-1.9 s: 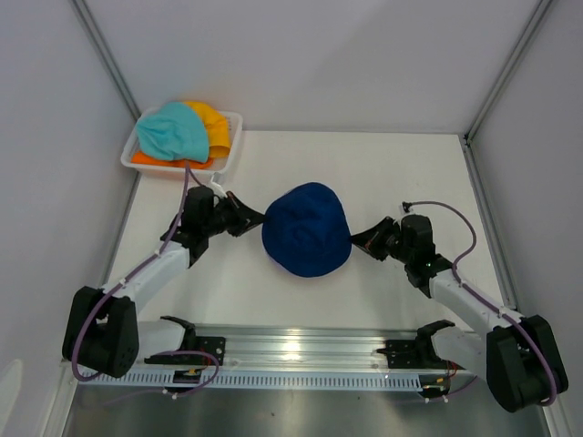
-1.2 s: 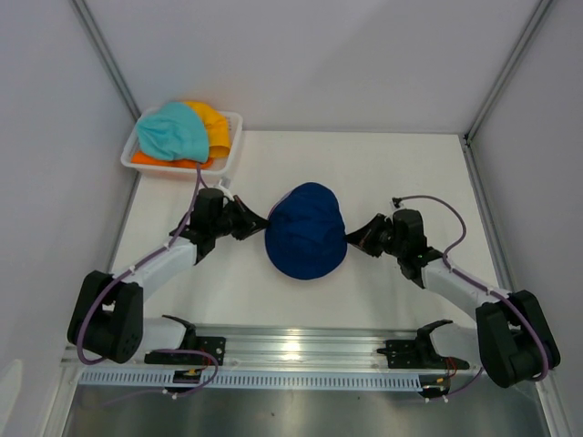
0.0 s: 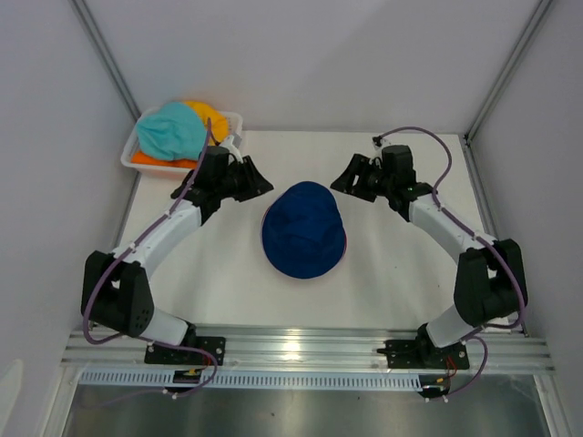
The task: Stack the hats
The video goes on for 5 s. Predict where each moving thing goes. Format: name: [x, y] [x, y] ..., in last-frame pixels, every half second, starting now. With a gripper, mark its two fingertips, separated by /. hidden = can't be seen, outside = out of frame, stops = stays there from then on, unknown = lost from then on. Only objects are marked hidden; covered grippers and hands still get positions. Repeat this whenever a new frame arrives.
teal bucket hat: [173, 133] [173, 133] [173, 133] [173, 133] [176, 131] [167, 117] [246, 128] [297, 192] [305, 212] stops
robot's left gripper: [265, 189]/[272, 187] [276, 206]/[281, 205] [225, 159]/[247, 149] [162, 152]/[178, 131] [162, 138]/[164, 135] [156, 123]/[156, 123] [208, 100]/[208, 100] [292, 175]/[292, 175] [301, 197]/[301, 197] [290, 201]/[294, 203] [278, 196]/[308, 210]
robot's right gripper: [332, 186]/[347, 191] [322, 199]/[336, 203] [354, 159]/[374, 166] [363, 143]/[389, 149] [363, 146]/[388, 152] [359, 135]/[383, 142] [362, 144]/[381, 151] [376, 172]/[394, 178] [366, 199]/[381, 209] [349, 200]/[363, 209] [337, 205]/[349, 214]

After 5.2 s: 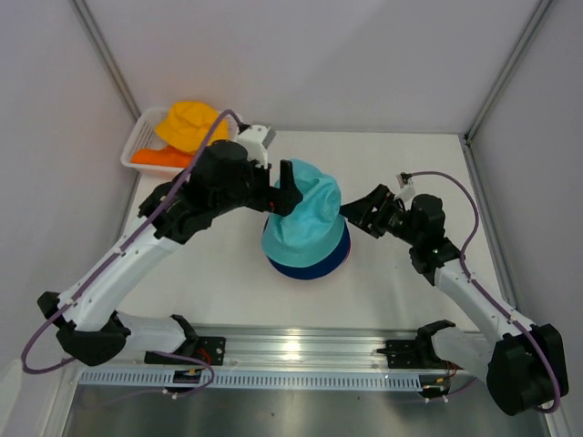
teal bucket hat: [303, 216] [304, 216] [304, 216] [307, 219] [311, 221] [313, 222] [318, 221] [315, 217] [303, 216] [301, 227] [303, 229]
robot's left gripper: [267, 186]/[300, 195] [279, 195]/[308, 199] [276, 198]/[303, 198] [223, 179]/[252, 171] [244, 233]/[260, 220] [261, 225]/[271, 219] [283, 234]/[285, 233] [279, 217]/[279, 217] [261, 218]/[261, 218] [259, 235]/[259, 235] [263, 240]/[263, 240]
robot's right gripper: [337, 208]/[348, 218] [339, 211]/[345, 218] [342, 216]/[342, 216] [346, 218]/[346, 218] [348, 221]/[348, 221] [349, 222]/[349, 222] [349, 221]/[349, 221] [351, 222]/[351, 222] [354, 230]/[354, 230] [354, 231]/[354, 231] [353, 252]/[353, 252]

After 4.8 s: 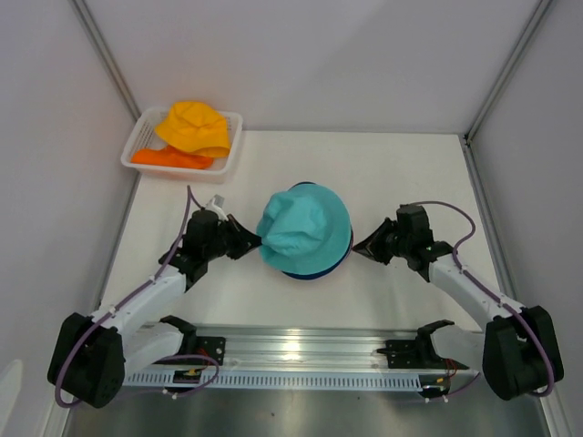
robot's left gripper: [263, 240]/[263, 240] [261, 234]/[262, 234] [266, 229]/[266, 229] [268, 233]/[268, 233] [268, 233]/[268, 233] [267, 228]/[267, 228] [270, 230]/[270, 230] [263, 233]/[273, 230] [254, 212]/[266, 207] [263, 206]/[275, 201] [265, 203]/[274, 199]
robot's right gripper: [353, 247]/[353, 247] [360, 223]/[367, 230] [345, 196]/[358, 205] [337, 201]/[345, 207] [338, 210]/[338, 211] [340, 219]/[340, 219] [338, 221]/[338, 221] [339, 220]/[346, 224] [339, 215]/[342, 217] [329, 201]/[329, 201] [310, 187]/[311, 187]

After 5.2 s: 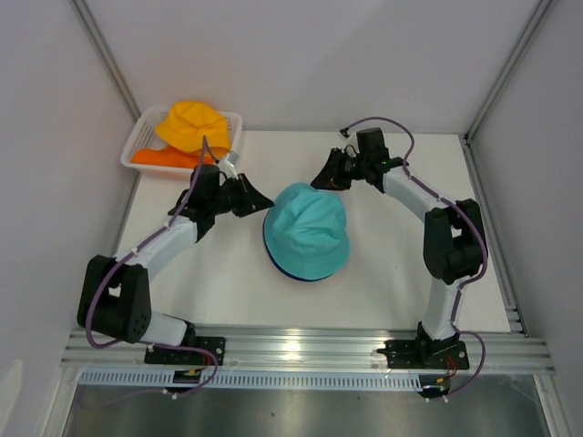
robot's left gripper: [272, 204]/[273, 203] [271, 205]/[271, 205] [261, 215]/[261, 215] [257, 225]/[257, 225] [259, 248]/[267, 247] [276, 277]/[285, 273] [284, 271]/[292, 264] [290, 269]/[295, 263] [290, 267]/[290, 267] [290, 270]/[291, 269] [245, 247]/[261, 238]
robot's right gripper: [312, 185]/[314, 186] [364, 163]/[382, 172] [365, 216]/[382, 227] [341, 245]/[351, 254] [346, 250]/[354, 255] [337, 260]/[339, 261] [330, 264]/[331, 264] [327, 263]/[328, 264] [325, 263]/[327, 264] [335, 252]/[339, 254] [354, 193]/[368, 197]

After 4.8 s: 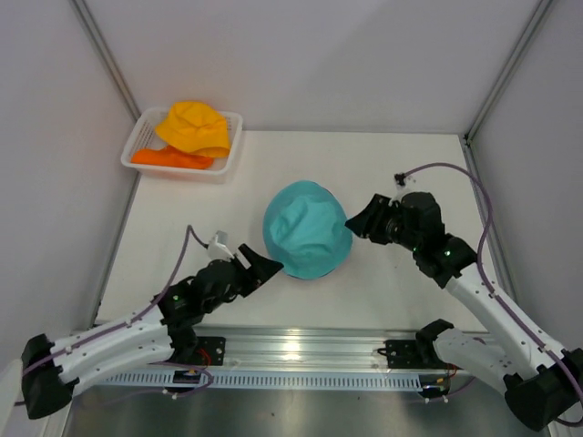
robot's left gripper: [266, 275]/[281, 263] [243, 195]/[261, 187] [276, 200]/[284, 197] [273, 206]/[284, 203] [205, 151]/[222, 132] [208, 157]/[215, 135] [211, 148]/[216, 128] [210, 161]/[214, 141] [211, 157]/[215, 138] [210, 161]/[215, 139] [209, 168]/[213, 145]
robot's right gripper: [347, 222]/[358, 225] [330, 172]/[344, 174] [307, 194]/[316, 196] [307, 187]/[324, 191] [353, 119]/[379, 125] [354, 136]/[378, 144] [361, 134]/[384, 143] [359, 134]/[381, 144] stops

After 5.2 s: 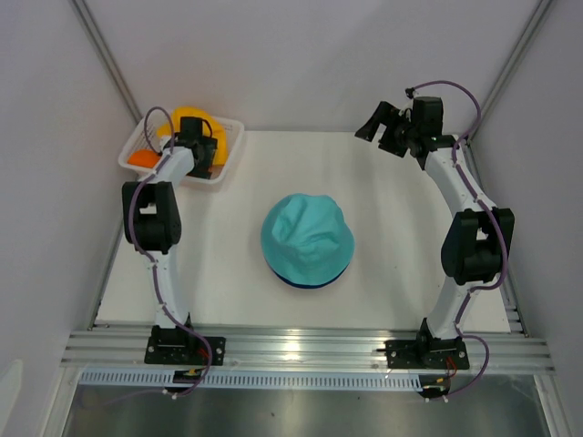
navy blue bucket hat: [307, 241] [307, 241] [307, 241] [307, 241] [307, 241] [307, 241] [307, 241] [307, 241] [309, 239] [316, 233] [319, 231]
teal bucket hat: [308, 239] [308, 239] [308, 239] [308, 239] [308, 239] [308, 239] [308, 239] [308, 239] [309, 238] [314, 234] [318, 231]
yellow bucket hat: [193, 135] [193, 135] [208, 116] [255, 96] [360, 149] [386, 197] [341, 203] [318, 212] [306, 226] [306, 236] [311, 233]
robot's left gripper: [210, 173]/[215, 150] [213, 152]/[213, 152] [196, 106]/[196, 106] [249, 28]/[249, 28] [371, 106]/[371, 106] [372, 177]/[372, 177] [315, 179]/[315, 179] [280, 209]/[280, 209] [266, 237]/[266, 237] [269, 255]/[269, 255] [276, 248]/[276, 248]
robot's right gripper: [358, 134]/[379, 145] [358, 134]/[379, 145] [356, 126]/[375, 138] [358, 121]/[374, 133] [415, 143]/[437, 162] [433, 172]/[453, 195] [420, 177]/[438, 197] [379, 184]/[399, 197] [364, 189]/[385, 201] [354, 191]/[373, 202] [347, 202]/[359, 209]

